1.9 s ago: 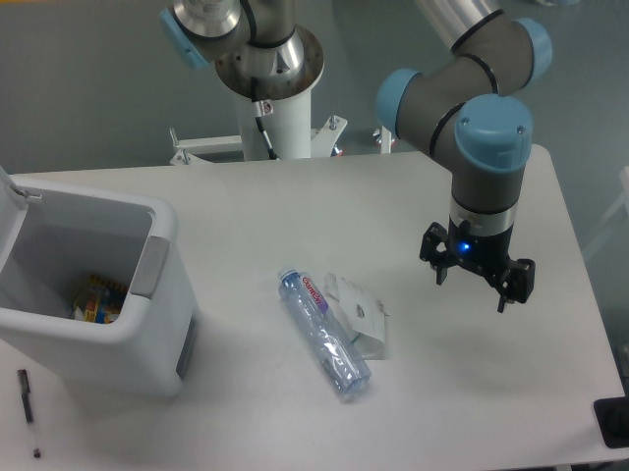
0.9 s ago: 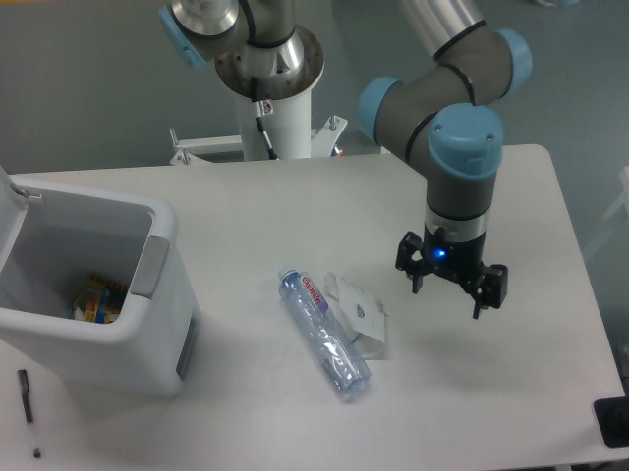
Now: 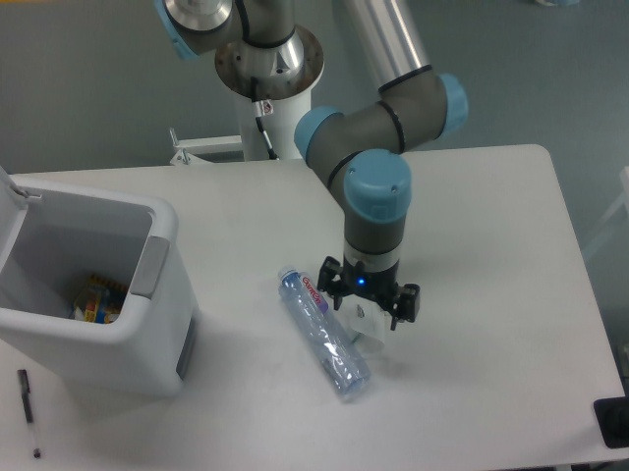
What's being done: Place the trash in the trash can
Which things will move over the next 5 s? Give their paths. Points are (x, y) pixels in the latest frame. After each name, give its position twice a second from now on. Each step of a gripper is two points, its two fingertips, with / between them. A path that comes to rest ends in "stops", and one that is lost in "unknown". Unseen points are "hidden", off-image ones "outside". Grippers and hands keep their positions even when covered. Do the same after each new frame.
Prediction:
white plastic wrapper: (359, 315) (359, 315) (359, 315) (359, 315) (363, 313) (375, 307) (380, 306) (387, 319) (289, 307) (177, 278) (102, 262)
gripper: (389, 324)/(336, 306) (380, 326)/(329, 308) (379, 328)/(328, 310) (380, 330)/(330, 313) (376, 332)/(336, 318) (356, 326)/(356, 326) (365, 325)/(365, 325) (388, 341)/(388, 341) (322, 318)/(322, 318) (152, 265)/(152, 265) (51, 245)/(51, 245)

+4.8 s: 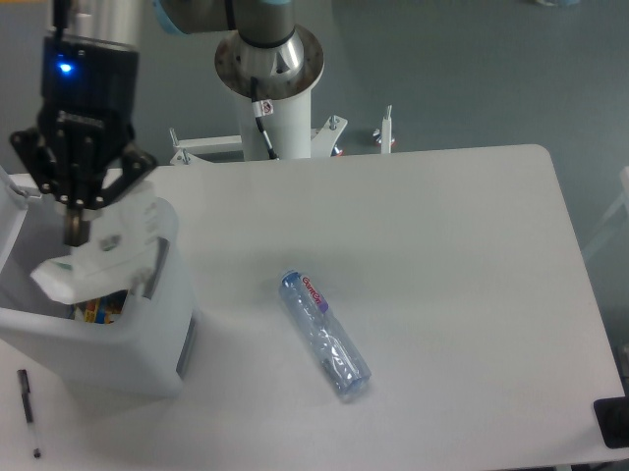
white plastic wrapper: (104, 250) (99, 276) (94, 302) stops
clear plastic bottle: (324, 334) (324, 334) (324, 334) (324, 334) (324, 334) (324, 334) (324, 334) (324, 334) (324, 334) (329, 330) (337, 323)
gripper: (74, 241)/(74, 241) (63, 268)/(38, 260) (134, 274)/(53, 250) (313, 318)/(232, 308) (412, 336)/(338, 332) (422, 349)/(355, 343) (411, 355)/(351, 353) (389, 365)/(334, 371) (379, 362)/(325, 368) (368, 361)/(322, 368) (355, 365)/(329, 370)

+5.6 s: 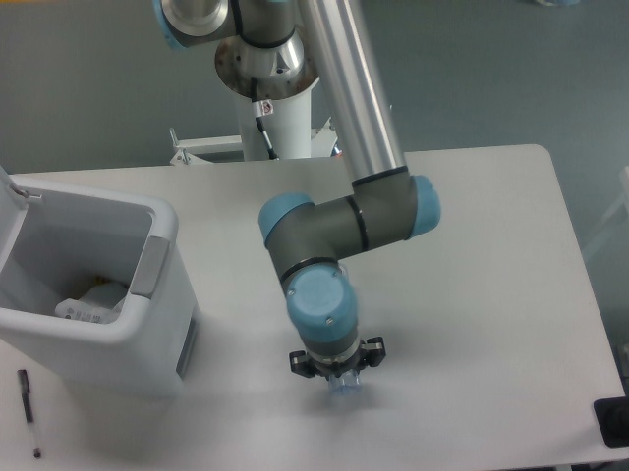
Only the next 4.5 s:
clear plastic bottle: (338, 325) (332, 332) (298, 321) (192, 283) (79, 271) (42, 272) hidden hidden hidden hidden
gripper: (349, 368)/(333, 371) (371, 393)/(351, 397) (321, 368)/(296, 367) (208, 313)/(177, 303) (63, 308)/(30, 293) (25, 309)/outside (58, 321)/outside (147, 337)/(50, 296) (399, 352)/(324, 333) (494, 337)/(421, 329)

